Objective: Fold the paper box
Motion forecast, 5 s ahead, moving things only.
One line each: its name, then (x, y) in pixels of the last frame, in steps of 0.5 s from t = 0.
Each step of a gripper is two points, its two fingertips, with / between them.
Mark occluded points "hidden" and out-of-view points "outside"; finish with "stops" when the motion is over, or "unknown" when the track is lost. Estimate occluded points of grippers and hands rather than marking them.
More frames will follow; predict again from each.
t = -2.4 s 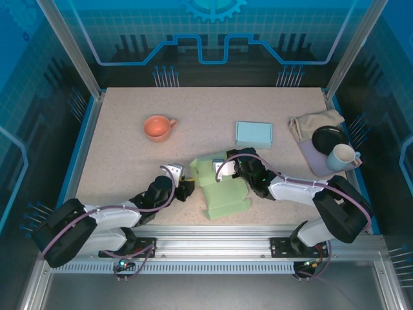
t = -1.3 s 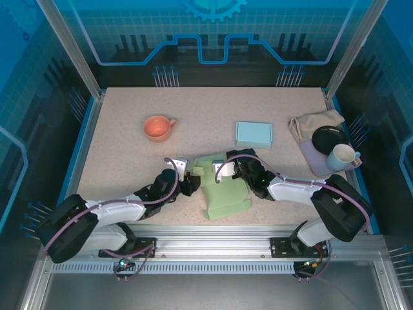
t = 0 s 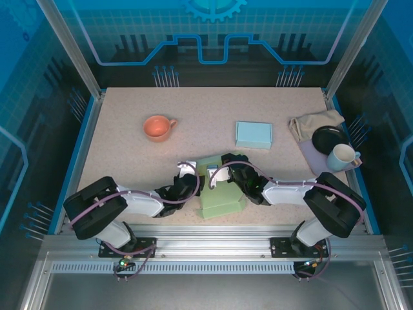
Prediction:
light green paper box: (219, 185) (216, 183) (214, 182) stops
robot's left gripper: (190, 173)/(200, 175) (190, 168)/(192, 168) (191, 166)/(192, 166) (190, 168)/(196, 168) (193, 167)/(194, 167) stops
robot's right gripper: (223, 156)/(223, 156) (223, 156)/(223, 156) (223, 155)/(223, 155) (225, 155)/(225, 155) (225, 156)/(225, 154) (228, 162)/(229, 155) (244, 148)/(253, 142) (237, 153)/(248, 151) (223, 154)/(234, 154) (217, 157)/(228, 156) (217, 160)/(228, 161)

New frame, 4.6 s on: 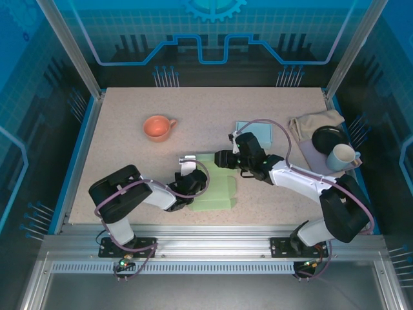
robot's right gripper: (216, 157)/(227, 156) (219, 160)/(230, 160) (231, 167)/(241, 167) (233, 170)/(243, 170) (225, 172)/(234, 171) (216, 174)/(225, 173) (242, 168)/(254, 167) (259, 171)/(273, 172) (238, 170)/(249, 166) (236, 175)/(247, 171) (241, 182)/(252, 179)

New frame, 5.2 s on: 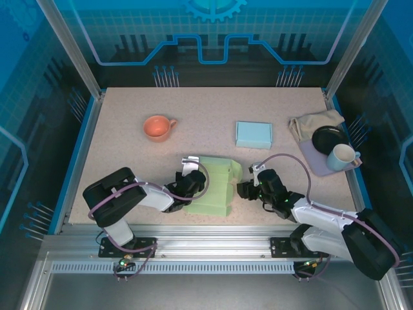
robot's right gripper: (239, 184)/(251, 181) (237, 180)/(249, 177) (251, 179)/(265, 179) (238, 177)/(251, 175) (232, 177)/(244, 174) (225, 178)/(234, 174) (242, 174)/(255, 170) (255, 178)/(269, 177) (244, 178)/(257, 177) (238, 177)/(251, 175) (232, 180)/(245, 176)

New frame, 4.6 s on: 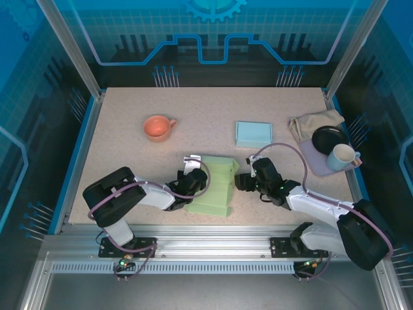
light green paper box: (211, 185) (211, 185) (211, 183) (211, 184) (212, 184) (215, 181) (213, 181) (210, 181) (213, 179) (206, 184) (190, 183)
robot's left gripper: (194, 167)/(195, 167) (194, 167)/(195, 167) (193, 167)/(194, 167) (193, 167)/(195, 167) (193, 168)/(194, 168) (192, 168)/(193, 168) (185, 170)/(186, 170) (184, 169)/(185, 169) (199, 157)/(200, 157) (212, 155)/(212, 157) (204, 162)/(204, 163)
robot's right gripper: (238, 177)/(250, 175) (231, 180)/(244, 175) (228, 176)/(240, 171) (225, 174)/(235, 169) (227, 167)/(237, 163) (231, 158)/(238, 157) (220, 167)/(230, 163) (223, 170)/(236, 165) (265, 170)/(283, 165) (262, 181)/(279, 171) (267, 183)/(284, 174)

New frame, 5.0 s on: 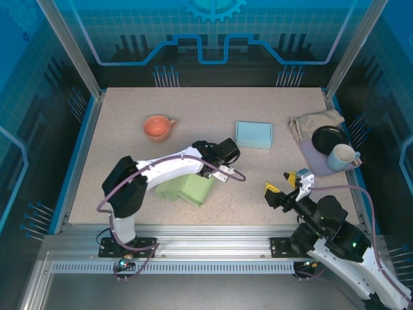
light green paper box: (190, 183) (196, 175) (197, 172) (197, 172) (197, 172) (197, 172) (196, 172) (194, 171) (194, 169) (196, 175) (208, 172)
robot's left gripper: (204, 162)/(204, 163) (216, 156)/(210, 164) (226, 153)/(221, 162) (199, 152)/(208, 159) (170, 179)/(184, 180) (175, 186)/(186, 185) (177, 185)/(188, 183) (175, 185)/(186, 183) (173, 184)/(184, 182) (173, 184)/(183, 182) (180, 175)/(192, 175)
robot's right gripper: (267, 183)/(284, 174) (267, 182)/(285, 174) (267, 183)/(285, 174) (254, 182)/(272, 174) (224, 166)/(236, 157) (208, 170)/(215, 163) (207, 169)/(211, 165) (212, 169)/(213, 168) (212, 172)/(216, 168) (212, 173)/(221, 166) (231, 171)/(243, 165)

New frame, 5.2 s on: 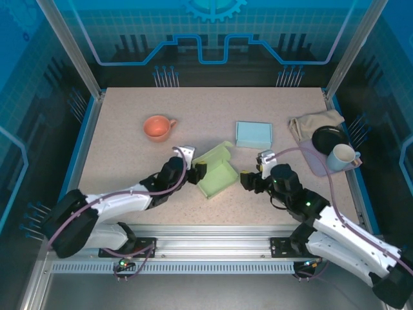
light green paper box: (214, 170) (230, 159) (227, 163) (226, 167) (225, 169) (223, 168) (222, 172) (220, 175) (218, 168) (214, 168) (211, 171)
robot's left gripper: (192, 160)/(204, 163) (220, 144)/(224, 148) (219, 148)/(220, 150) (219, 152)/(219, 152) (218, 153)/(218, 154) (213, 154)/(213, 154) (212, 157)/(212, 157) (211, 158)/(211, 158) (195, 141)/(202, 147) (172, 159)/(181, 158) (182, 160)/(191, 163)
robot's right gripper: (243, 171)/(257, 166) (251, 174)/(267, 170) (261, 165)/(280, 164) (252, 161)/(267, 157) (243, 159)/(254, 153) (239, 162)/(245, 156) (236, 168)/(240, 159) (236, 167)/(236, 166) (236, 163)/(236, 163) (229, 164)/(229, 164) (226, 168)/(226, 168)

